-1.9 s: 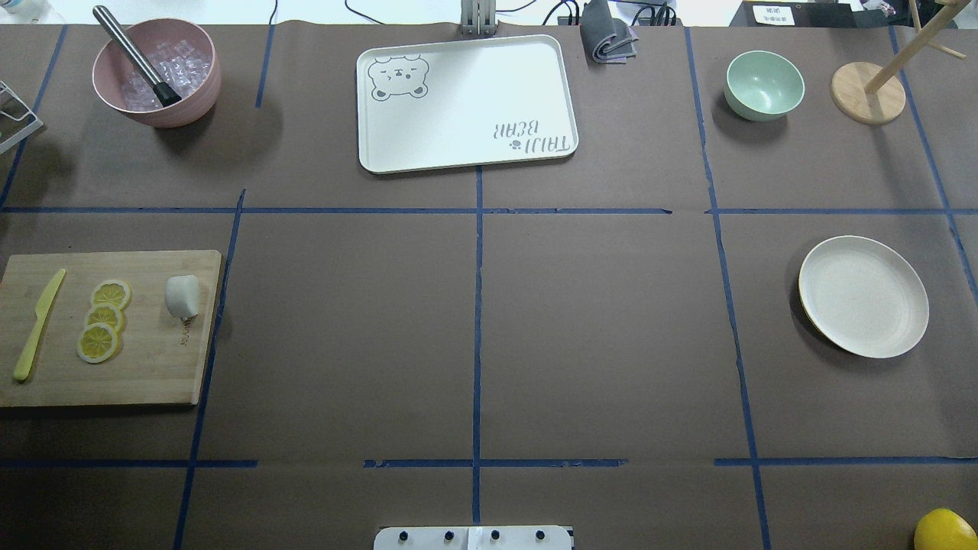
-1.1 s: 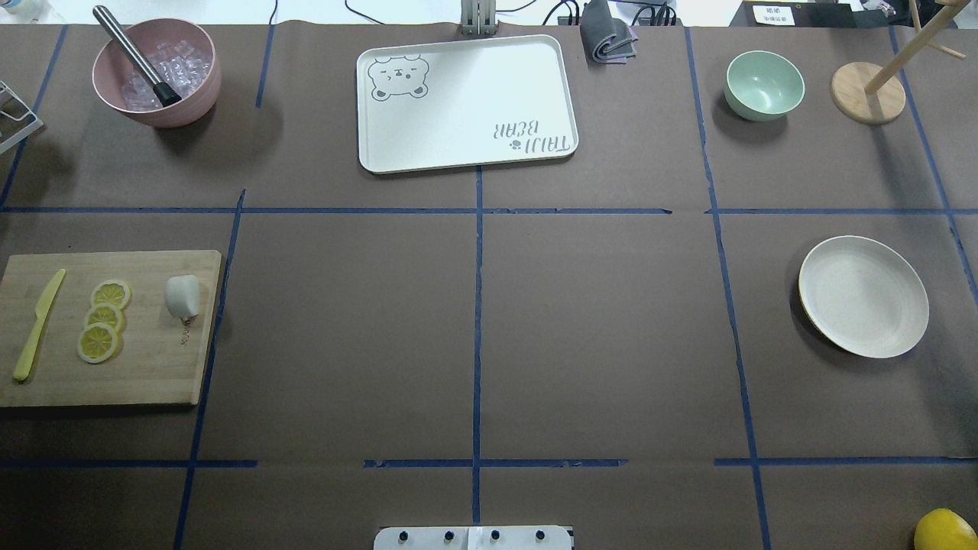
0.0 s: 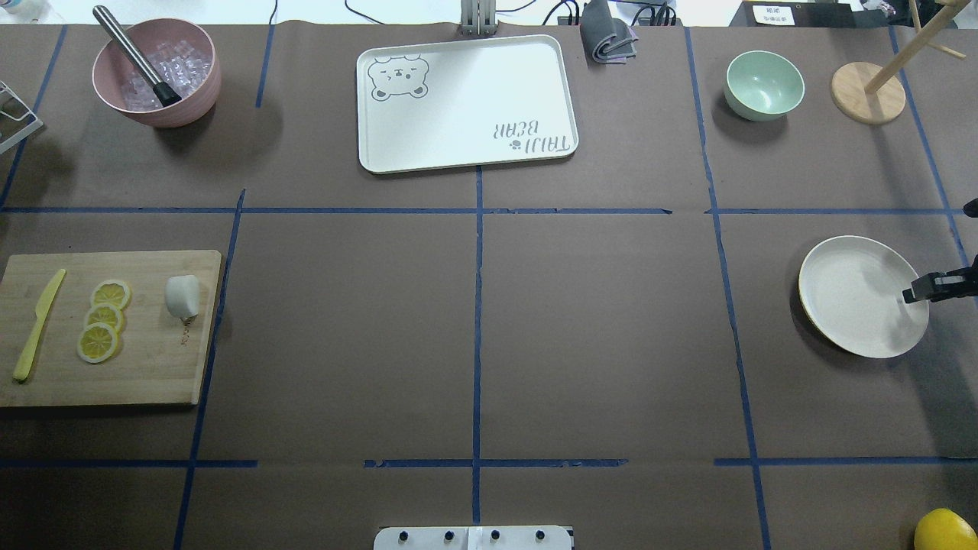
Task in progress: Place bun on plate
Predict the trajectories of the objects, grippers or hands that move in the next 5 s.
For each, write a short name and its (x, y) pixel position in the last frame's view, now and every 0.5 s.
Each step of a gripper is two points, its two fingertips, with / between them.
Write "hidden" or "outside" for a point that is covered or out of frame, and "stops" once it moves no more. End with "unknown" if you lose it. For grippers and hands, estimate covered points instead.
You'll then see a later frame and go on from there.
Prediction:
round white plate: (863, 296) (857, 301) (812, 288) (703, 249) (556, 247) (468, 267) (454, 278) stops
robot's right gripper: (900, 297)/(930, 295) (910, 297)/(913, 297) (879, 285)/(882, 285) (758, 250)/(760, 250) (610, 262)/(612, 263) (515, 292)/(518, 293) (513, 285)/(541, 298) (596, 233)/(655, 244) (789, 193)/(852, 187) outside outside

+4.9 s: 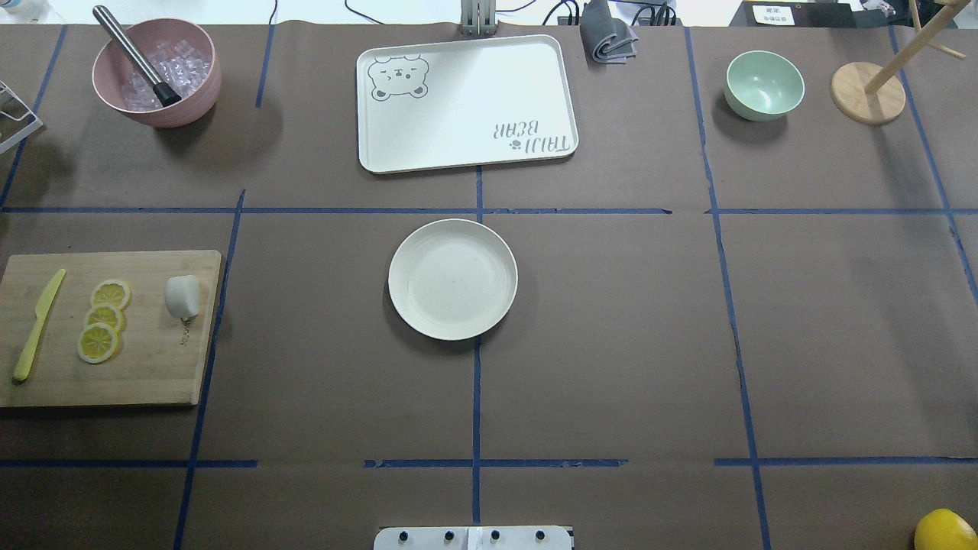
white bun: (183, 296) (183, 296) (183, 296) (183, 296) (183, 296) (185, 297) (213, 290) (290, 286) (393, 286) (453, 287) (449, 289)
robot's left gripper: outside outside (15, 216)/(69, 224) (136, 278)/(190, 275) (161, 288)/(214, 282) (184, 291)/(204, 290) (200, 287)/(214, 286) (318, 294)/(333, 290) (448, 288)/(461, 281) (444, 284)/(460, 276) (419, 281)/(472, 261)

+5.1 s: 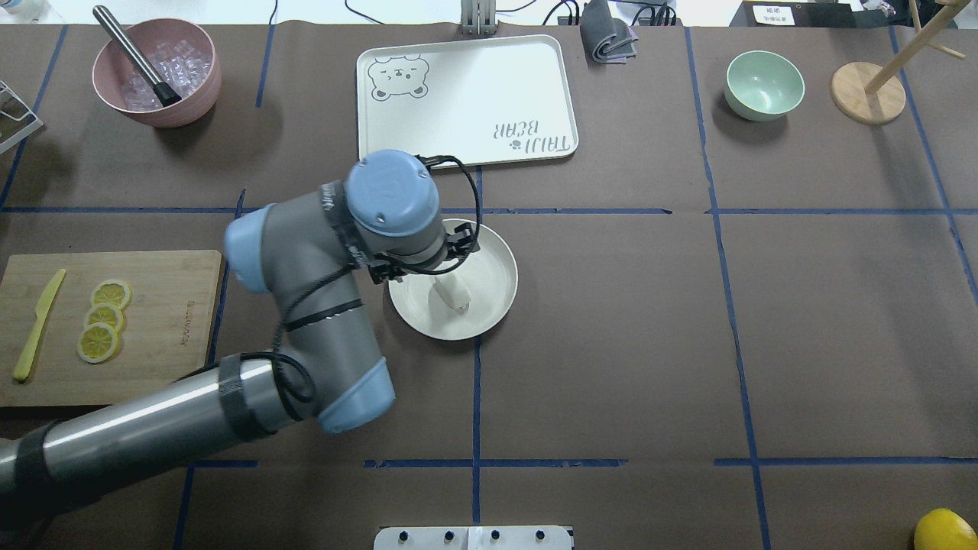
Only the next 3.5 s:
robot's left gripper: (399, 275)/(454, 258) (236, 249)/(299, 253) (12, 210)/(68, 231) outside outside outside stops

